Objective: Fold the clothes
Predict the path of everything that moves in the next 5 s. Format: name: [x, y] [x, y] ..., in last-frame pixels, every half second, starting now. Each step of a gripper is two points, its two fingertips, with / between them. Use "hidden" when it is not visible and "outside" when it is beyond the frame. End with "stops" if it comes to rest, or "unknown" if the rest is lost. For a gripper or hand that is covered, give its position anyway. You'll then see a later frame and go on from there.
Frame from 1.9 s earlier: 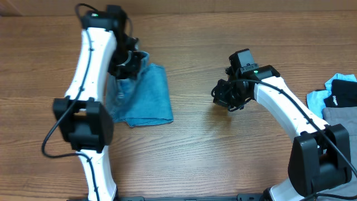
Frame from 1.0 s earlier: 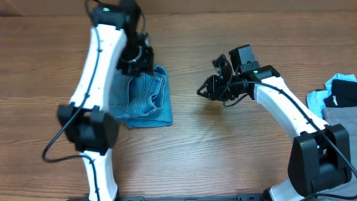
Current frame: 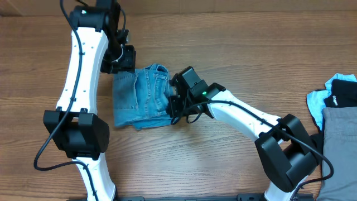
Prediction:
blue denim shorts: [143, 98] [162, 104] [164, 103] [168, 103] [169, 103] [169, 103] [169, 104] [170, 104] [171, 104] stops
robot's left gripper: [119, 73]/[134, 72] [129, 91]/[140, 91] [132, 98]/[139, 97] [134, 98]/[141, 98] [133, 98]/[142, 98] [133, 98]/[144, 97] [147, 92]/[154, 91] [178, 81]/[178, 81] [171, 71]/[174, 71] [150, 72]/[150, 72] [150, 96]/[150, 96]
robot's right gripper: [170, 111]/[170, 111] [189, 120]/[192, 121] [175, 97]/[176, 97] [194, 109]/[198, 111] [194, 92]/[198, 93] [179, 109]/[179, 109] [186, 114]/[186, 114] [186, 114]/[186, 114] [187, 115]/[188, 116] [187, 100]/[187, 100] [164, 100]/[164, 100]

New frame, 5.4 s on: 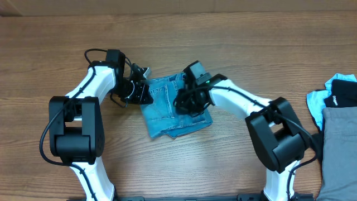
blue denim shorts: [175, 105] [185, 104] [185, 104] [185, 104] [185, 104] [178, 100] [147, 82] [116, 64] [90, 58] [73, 69] [59, 76]
robot's left gripper: [152, 101]/[152, 101] [156, 100]/[156, 100] [172, 93]/[172, 93] [158, 98]/[162, 98] [141, 105]/[157, 100] [162, 111]/[173, 103] [172, 109]/[173, 108] [147, 86]/[148, 85] [75, 76]/[75, 74] [65, 97]/[65, 95] [59, 90]/[59, 87]
robot's right gripper: [179, 111]/[179, 111] [192, 105]/[192, 105] [193, 106]/[193, 106] [194, 116]/[194, 116] [194, 116]/[194, 116] [194, 116]/[194, 116] [195, 117]/[195, 117] [212, 113]/[213, 114] [218, 108]/[220, 109] stops

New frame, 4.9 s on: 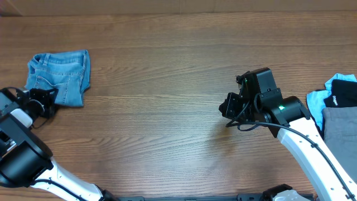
robot's left gripper: [58, 93]/[58, 90] [65, 93]/[62, 72] [37, 88]/[40, 67] [92, 83]/[122, 84] [92, 114]/[128, 118] [92, 112]/[127, 115] [94, 111]/[128, 114] stops
robot's right gripper: [220, 109]/[221, 109] [221, 111]/[223, 111] [220, 109]/[223, 110] [218, 73]/[226, 74] [217, 75]/[235, 75] [213, 76]/[239, 76] [213, 76]/[239, 76] [213, 76]/[239, 76] [214, 82]/[240, 82] [214, 89]/[241, 89] [221, 90]/[249, 79]

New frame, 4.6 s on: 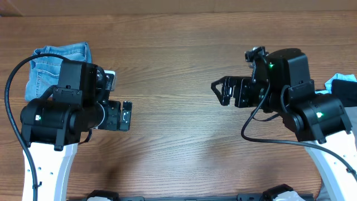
robot's left gripper: [95, 110]/[129, 113] [95, 110]/[129, 113] [95, 110]/[129, 113] [95, 110]/[129, 113] [95, 110]/[129, 113] [95, 110]/[129, 113] [95, 110]/[129, 113] [77, 122]/[115, 125] [87, 112]/[122, 114] [98, 124]/[128, 125] [102, 124]/[131, 125]
robot's right gripper: [212, 86]/[239, 85] [227, 92]/[257, 79] [256, 107]/[291, 97] [248, 125]/[278, 117] [240, 124]/[268, 116] [238, 124]/[265, 116] stops

